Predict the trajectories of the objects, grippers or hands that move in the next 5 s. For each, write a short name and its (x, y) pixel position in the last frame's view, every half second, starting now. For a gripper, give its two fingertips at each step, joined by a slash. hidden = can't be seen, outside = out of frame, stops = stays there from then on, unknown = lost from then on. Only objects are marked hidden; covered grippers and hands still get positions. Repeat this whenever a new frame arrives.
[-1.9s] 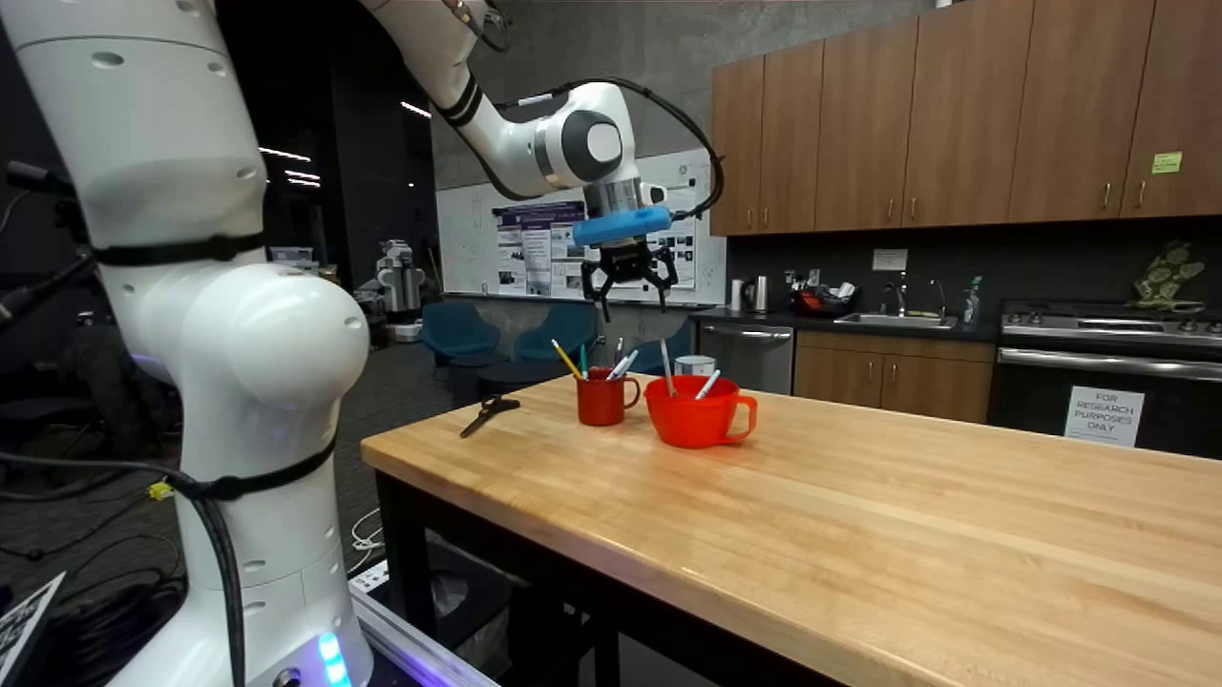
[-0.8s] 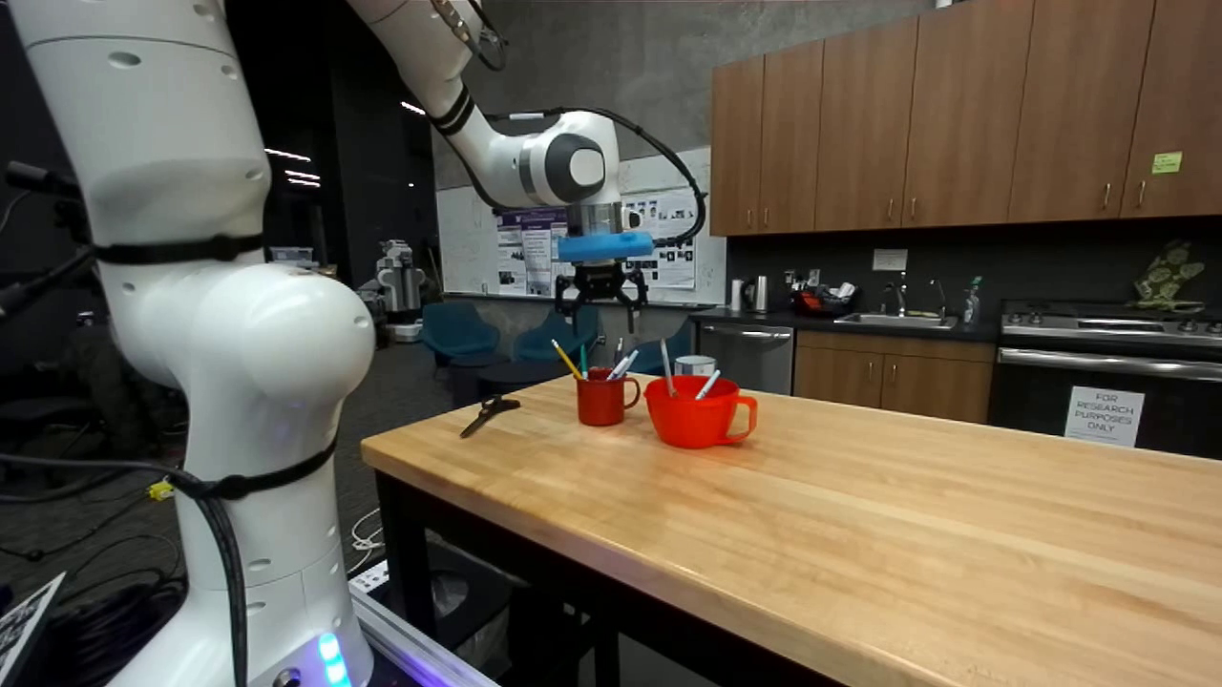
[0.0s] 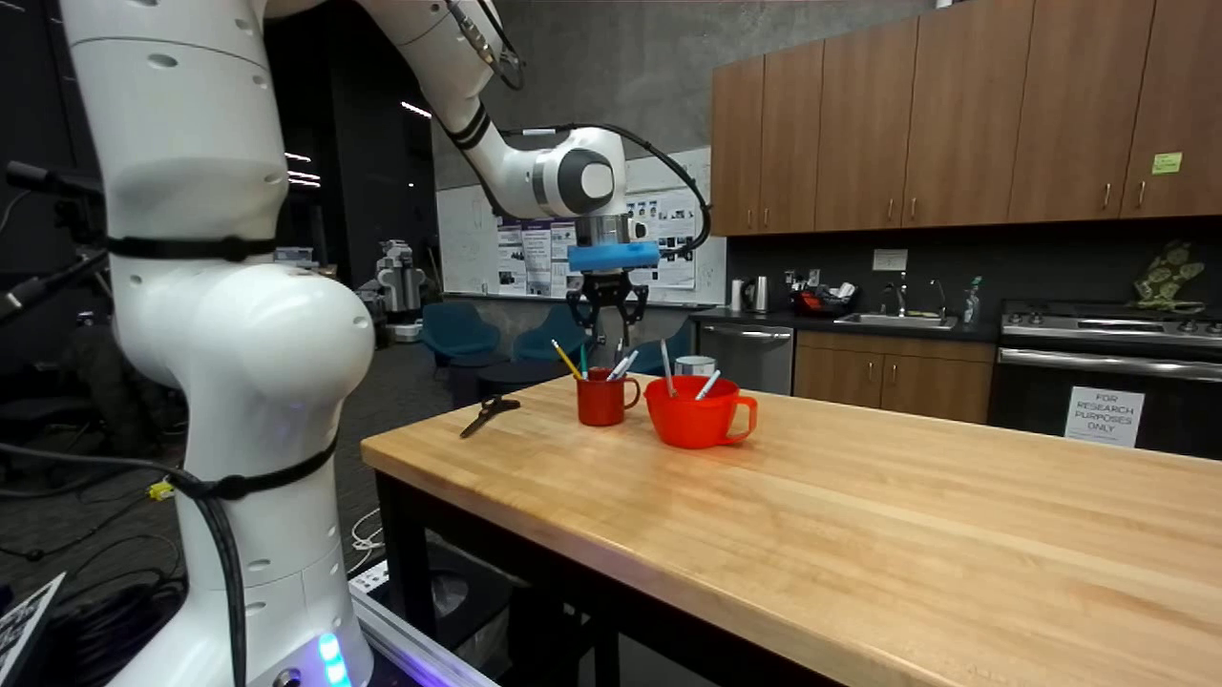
dark blue pen: (615, 372) (614, 358) (613, 344) (625, 321) (652, 307) (670, 321) (680, 346) (687, 365) (686, 383) (684, 393) (684, 393)
gripper: (624, 345)/(595, 348) (619, 346)/(612, 347) (617, 327)/(610, 328) (628, 291)/(620, 292) (656, 270)/(649, 271) (675, 286)/(668, 288) (683, 318)/(675, 319) (693, 337)/(685, 338) (699, 343)/(678, 348) (686, 331)/(638, 338) (640, 328)/(588, 327)

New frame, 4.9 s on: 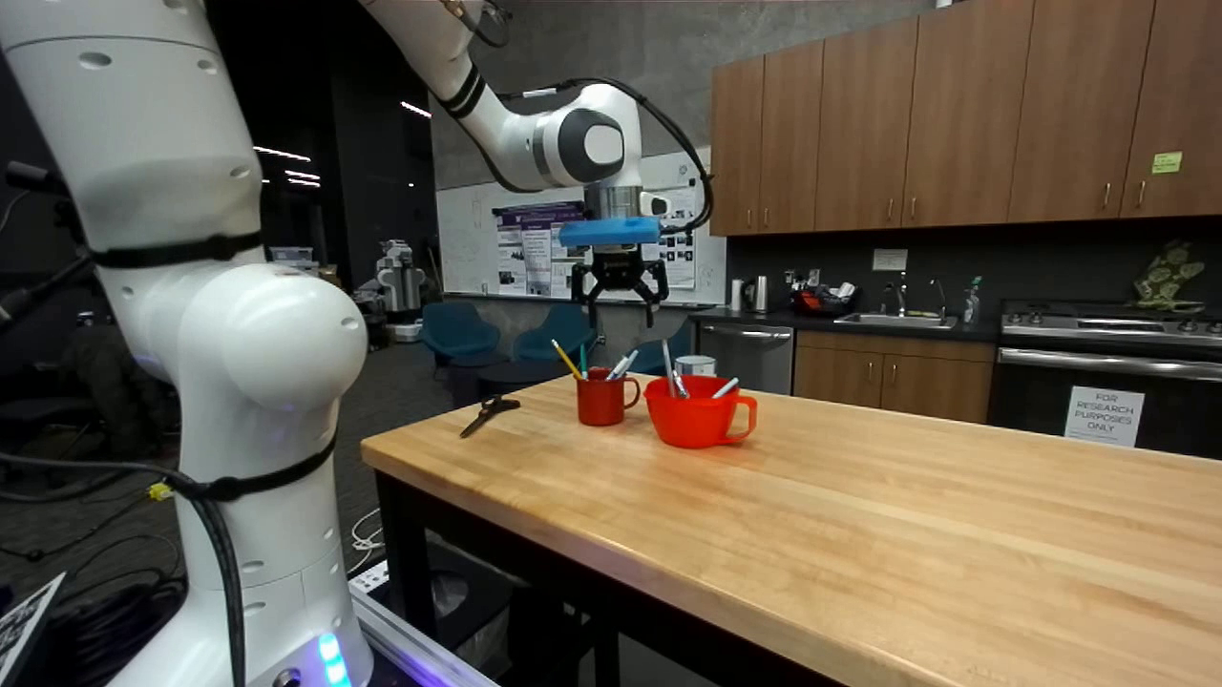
yellow pencil: (578, 376) (578, 376) (578, 376) (578, 376) (578, 376) (578, 376) (578, 376) (584, 369) (590, 361) (606, 324) (628, 308)
gripper: (648, 328)/(596, 329) (622, 333)/(570, 330) (602, 333)/(550, 336) (579, 337)/(527, 347) (567, 337)/(517, 351) (561, 336)/(514, 352) (556, 342)/(526, 354) (556, 342)/(552, 344) (574, 326)/(569, 328) (592, 282)/(587, 284) (614, 254)/(609, 256)

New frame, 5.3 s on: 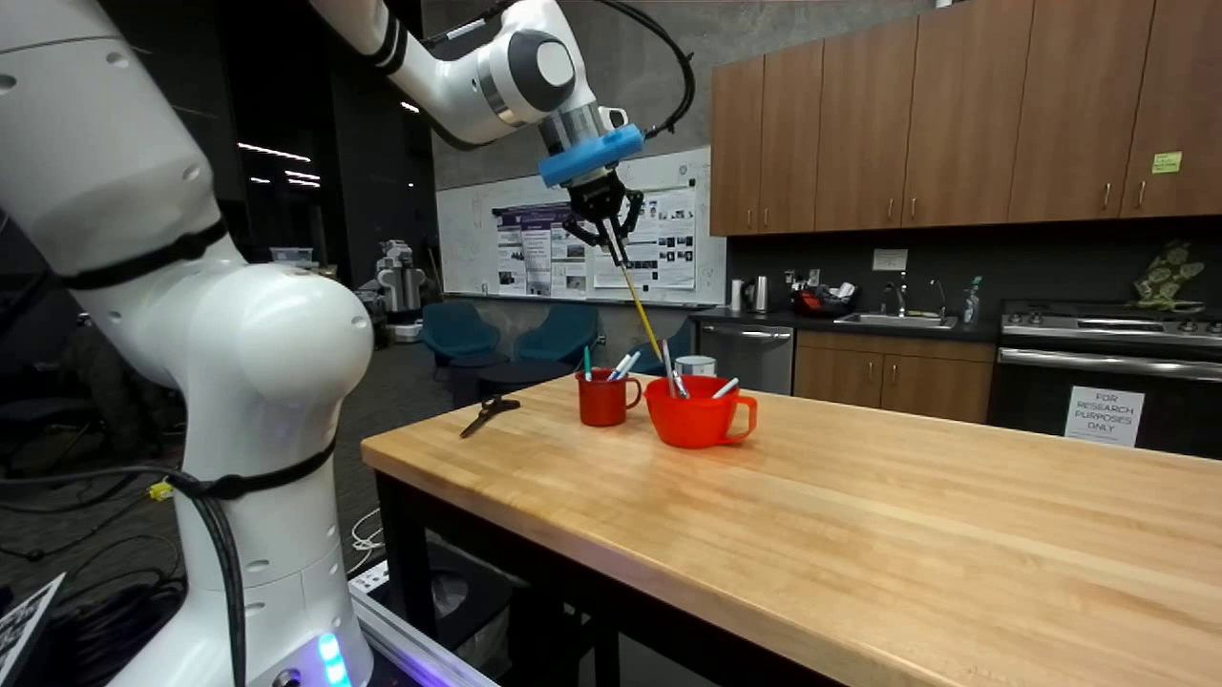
yellow pencil: (642, 313) (659, 345) (656, 365) (670, 391) stops
gripper: (625, 264)/(620, 266) (644, 302)/(639, 304) (646, 324)/(641, 326) (650, 322)/(621, 331) (636, 316)/(585, 325) (633, 321)/(584, 325) (654, 332)/(606, 336) (669, 343)/(620, 344) (671, 351)/(623, 351) (658, 357)/(633, 356) (642, 358)/(642, 358)

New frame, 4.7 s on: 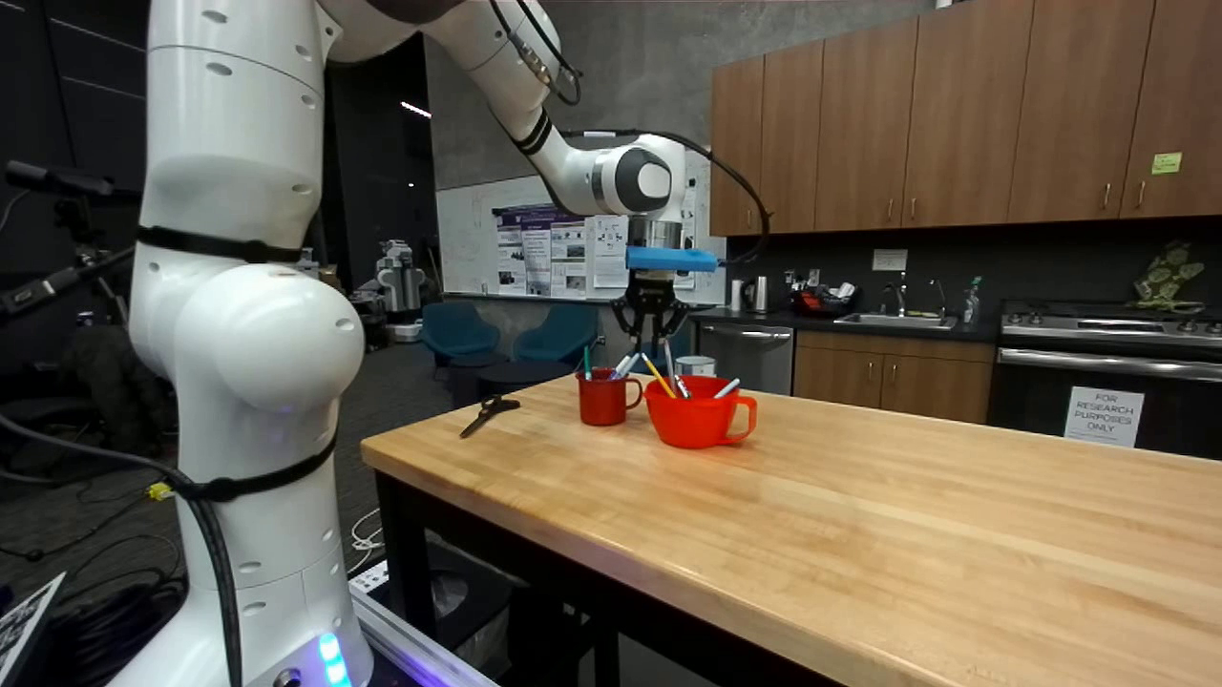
gray pen: (611, 382) (610, 382) (609, 382) (609, 382) (609, 382) (610, 380) (610, 374) (611, 349) (626, 315) (662, 303) (675, 330)
gripper: (652, 358)/(636, 358) (643, 359)/(639, 359) (652, 357)/(623, 355) (658, 353)/(610, 348) (646, 362)/(605, 357) (629, 361)/(616, 360) (620, 352)/(615, 352) (614, 325)/(609, 325) (628, 284)/(622, 284) (668, 270)/(662, 271) (684, 310)/(678, 311)

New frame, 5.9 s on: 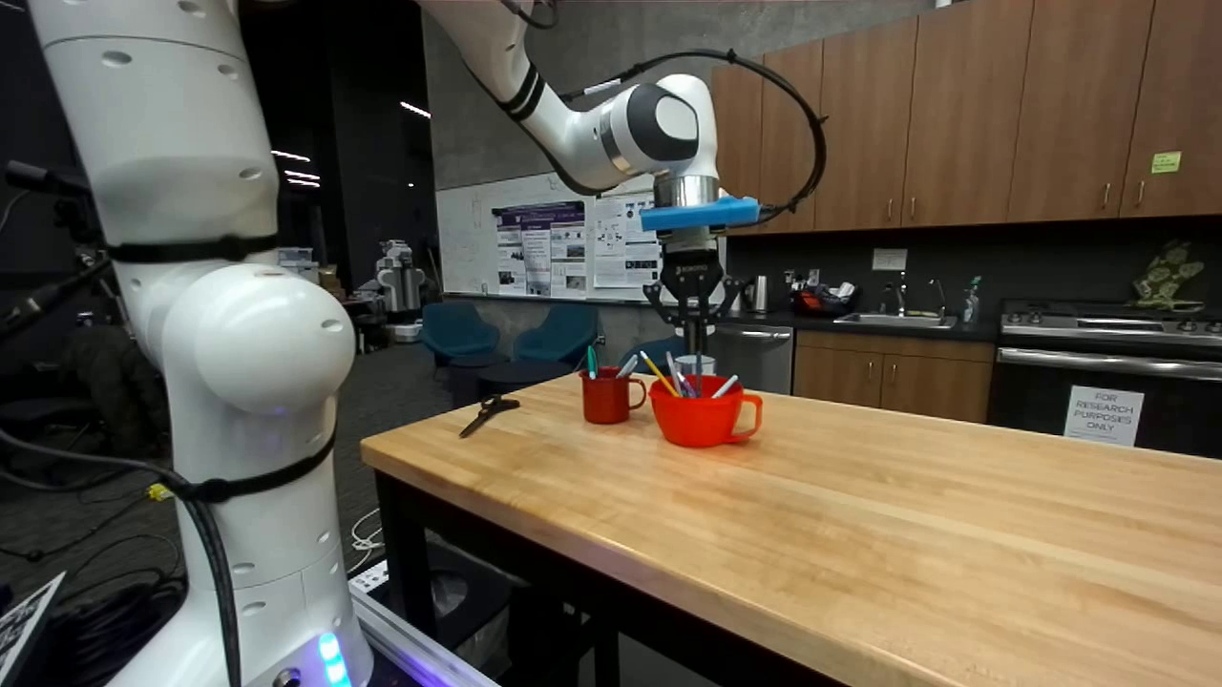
dark red mug: (611, 397) (611, 397) (611, 397) (611, 397) (611, 397) (611, 397) (603, 394) (591, 388) stops
gripper: (702, 355)/(689, 356) (701, 338)/(657, 339) (661, 338)/(607, 329) (639, 351)/(587, 336) (623, 364)/(572, 350) (611, 376)/(562, 362) (608, 377)/(560, 366) (583, 372)/(536, 363) (579, 370)/(532, 360) (594, 363)/(547, 352) (599, 362)/(555, 345)

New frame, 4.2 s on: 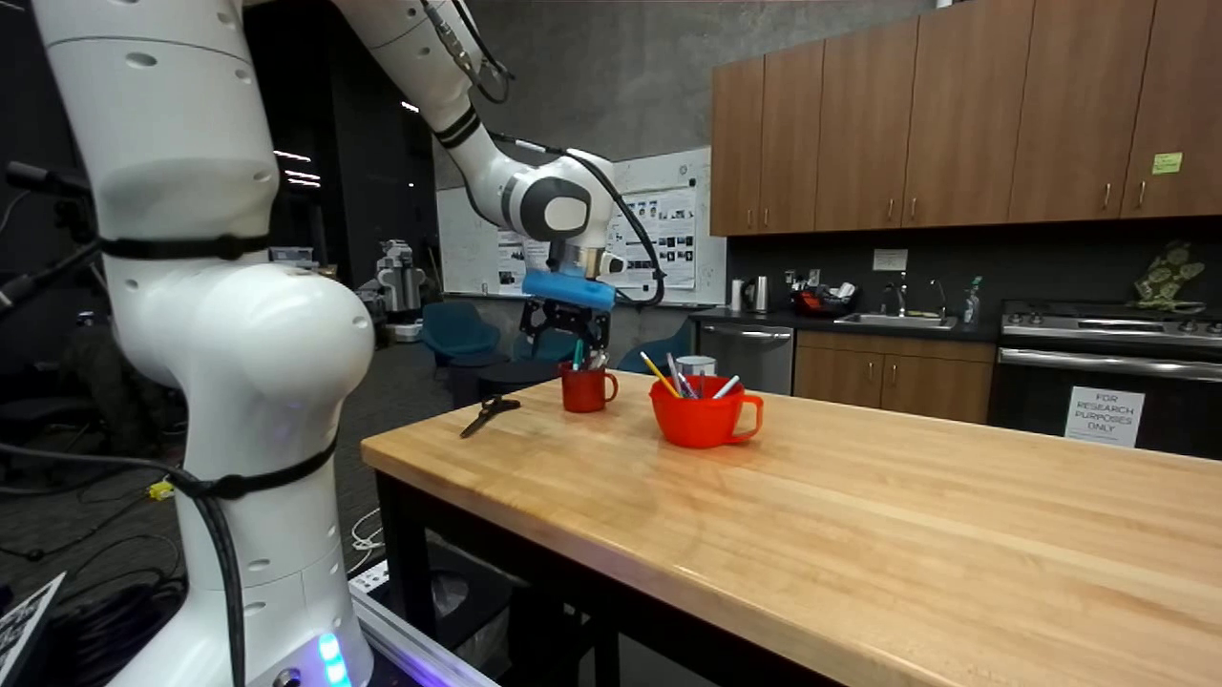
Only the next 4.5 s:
gripper: (582, 367)/(535, 357) (599, 363)/(553, 350) (600, 362)/(558, 344) (605, 368)/(567, 348) (604, 371)/(574, 353) (595, 371)/(586, 365) (596, 365)/(590, 361) (603, 368)/(594, 362) (600, 359)/(595, 356) (598, 355)/(594, 352)

